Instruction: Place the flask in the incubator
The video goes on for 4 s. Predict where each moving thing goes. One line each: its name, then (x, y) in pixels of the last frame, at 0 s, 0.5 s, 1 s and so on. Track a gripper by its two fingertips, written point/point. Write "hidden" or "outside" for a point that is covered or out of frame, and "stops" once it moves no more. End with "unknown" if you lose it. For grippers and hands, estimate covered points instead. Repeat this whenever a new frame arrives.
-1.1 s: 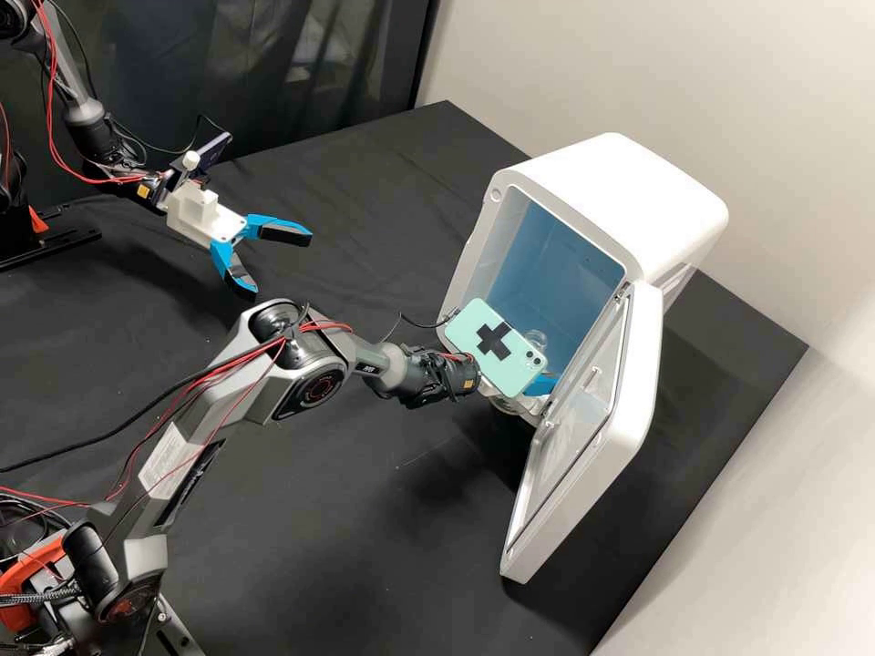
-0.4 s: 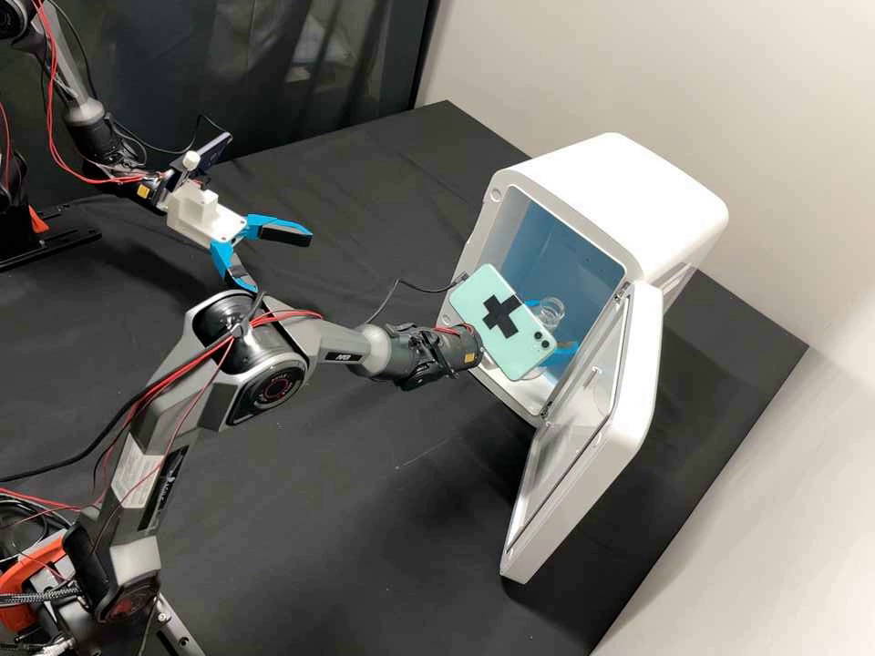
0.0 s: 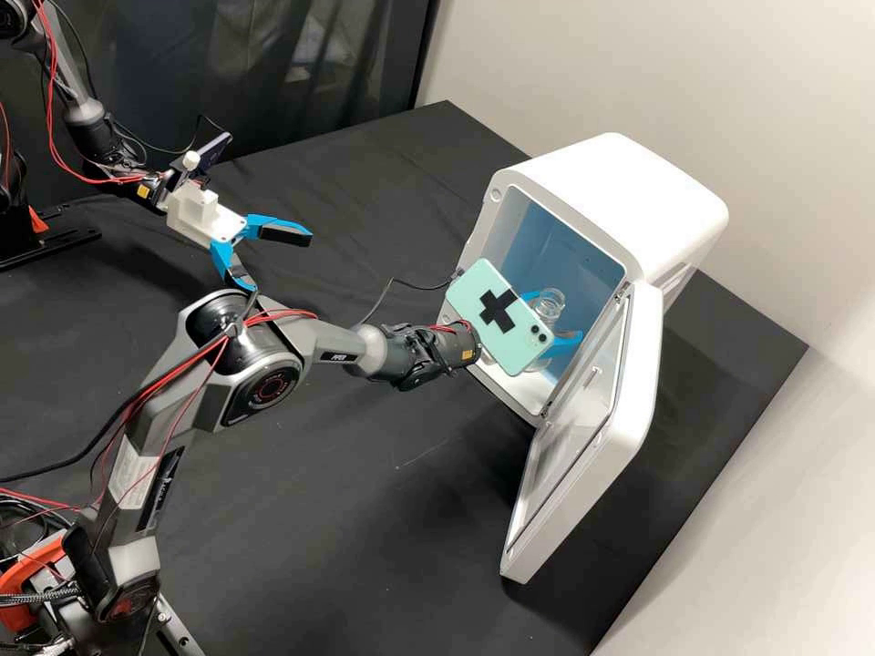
clear glass flask: (535, 336) (499, 331) (507, 327) (526, 327) (533, 335) (538, 341) (539, 345) stops
right gripper: (582, 335)/(541, 295) (546, 327)/(507, 290) (553, 327)/(517, 294) (571, 331)/(537, 302) (575, 341)/(541, 311) (579, 348)/(545, 318) (578, 355)/(545, 323) (575, 366)/(545, 331) (573, 372)/(545, 336)

